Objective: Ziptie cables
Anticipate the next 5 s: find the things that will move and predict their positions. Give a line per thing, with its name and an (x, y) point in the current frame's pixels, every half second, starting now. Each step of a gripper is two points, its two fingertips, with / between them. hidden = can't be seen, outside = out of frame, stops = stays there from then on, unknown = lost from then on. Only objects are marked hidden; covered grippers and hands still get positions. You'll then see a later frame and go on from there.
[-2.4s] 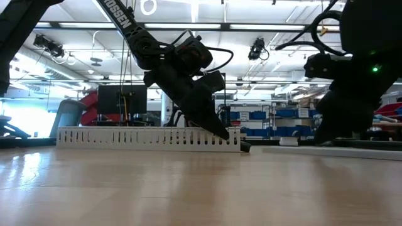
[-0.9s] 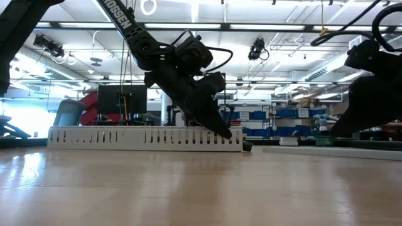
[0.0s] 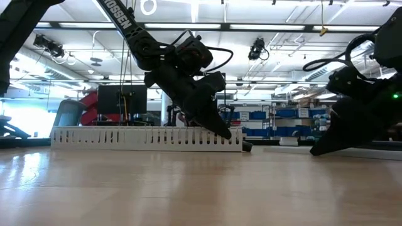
white slotted cable duct: (147, 138) (152, 139) stops
robot's left gripper: (228, 139)/(230, 138) (226, 141)/(224, 140) stops
robot's right gripper: (318, 160)/(328, 156) (314, 161)/(321, 156) (301, 154)/(307, 151) (287, 141)/(293, 141) (294, 154)/(297, 150) (289, 148)/(296, 144) (299, 142)/(305, 140) (303, 153)/(309, 151) (306, 156)/(310, 154) stops

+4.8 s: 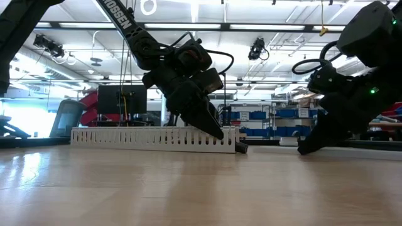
long white duct cover: (336, 153) (335, 151) (332, 148) (333, 153) (333, 153) (332, 153) (332, 153) (332, 153) (331, 153) (329, 146) (326, 129)
robot's right gripper: (307, 157)/(310, 154) (301, 152)/(305, 150) (296, 143)/(297, 142) (302, 154)/(304, 150) (297, 142)/(300, 141) (301, 157)/(302, 156) (302, 164)/(303, 160) (301, 163)/(303, 160) (296, 159)/(298, 156) (289, 148)/(292, 146) (280, 119)/(282, 121)

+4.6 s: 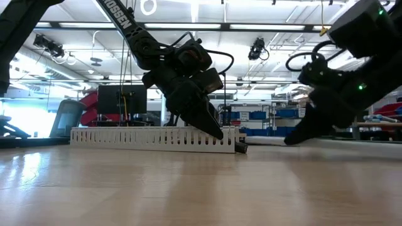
long white duct cover: (329, 144) (325, 126) (322, 128) (322, 131) (322, 134) (321, 135) (318, 136) stops
robot's right gripper: (286, 141)/(289, 139) (278, 116)/(279, 119) (274, 119)/(273, 123) (274, 124)/(273, 127) (276, 127)/(274, 128) (277, 129)/(273, 132) (270, 128)/(267, 131) (268, 127)/(265, 130) stops

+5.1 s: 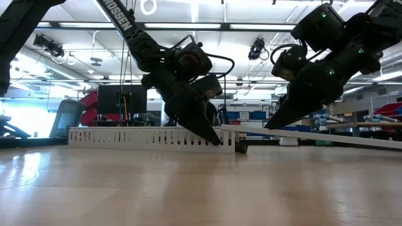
long white duct cover: (317, 137) (316, 137) (316, 137) (316, 137) (314, 136) (314, 136) (314, 136) (311, 132) (308, 129) stops
robot's left gripper: (224, 146)/(219, 143) (221, 133)/(216, 130) (212, 140)/(206, 136) (214, 132)/(207, 129) (207, 136)/(199, 134) (206, 137)/(198, 135) (208, 136)/(201, 135) (207, 137)/(200, 135) (207, 137)/(199, 135) (203, 139)/(194, 137) (195, 142)/(183, 138)
robot's right gripper: (268, 125)/(265, 129) (265, 115)/(262, 120) (266, 112)/(265, 114) (257, 100)/(257, 100) (250, 112)/(250, 112) (245, 121)/(245, 121) (240, 121)/(240, 121) (211, 129)/(211, 129) (210, 126)/(210, 126) stops

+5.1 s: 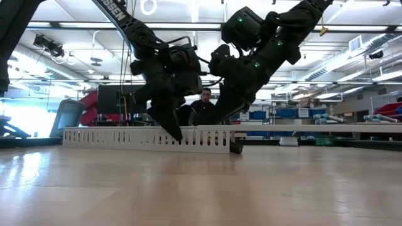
long white duct cover: (307, 128) (309, 128) (309, 128) (308, 128) (308, 128) (308, 128) (307, 128) (306, 129) (306, 129) (303, 129) (297, 128)
robot's left gripper: (192, 144)/(180, 139) (194, 143)/(184, 139) (185, 119)/(178, 116) (186, 116)/(182, 115) (187, 117)/(183, 114) (190, 134)/(182, 133) stops
robot's right gripper: (211, 127)/(211, 127) (217, 131)/(217, 131) (217, 132)/(217, 132) (214, 130)/(214, 130) (214, 129)/(214, 129) (213, 129)/(213, 129) (211, 127)/(211, 127) (190, 126)/(190, 126) (203, 95)/(203, 95) (195, 133)/(195, 133) (186, 105)/(186, 105)

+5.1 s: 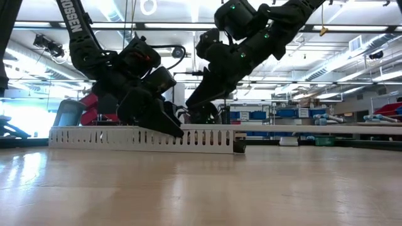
long white duct cover: (296, 128) (295, 128) (294, 128) (290, 128) (276, 128) (275, 128) (278, 127) (276, 127) (275, 127) (273, 128) (271, 128)
robot's left gripper: (189, 135)/(183, 135) (189, 135)/(180, 135) (174, 137)/(164, 136) (162, 147)/(152, 146) (165, 144)/(157, 143) (177, 132)/(171, 129) (181, 127)/(174, 121) (160, 122)/(151, 116) (142, 133)/(133, 128) (139, 145)/(130, 143) (141, 144)/(134, 143)
robot's right gripper: (187, 104)/(187, 104) (188, 106)/(188, 106) (189, 107)/(189, 107) (195, 114)/(195, 114) (179, 130)/(179, 130) (173, 109)/(173, 109) (178, 102)/(178, 102) (180, 102)/(180, 102) (180, 103)/(180, 103) (179, 101)/(179, 101) (184, 116)/(184, 116)

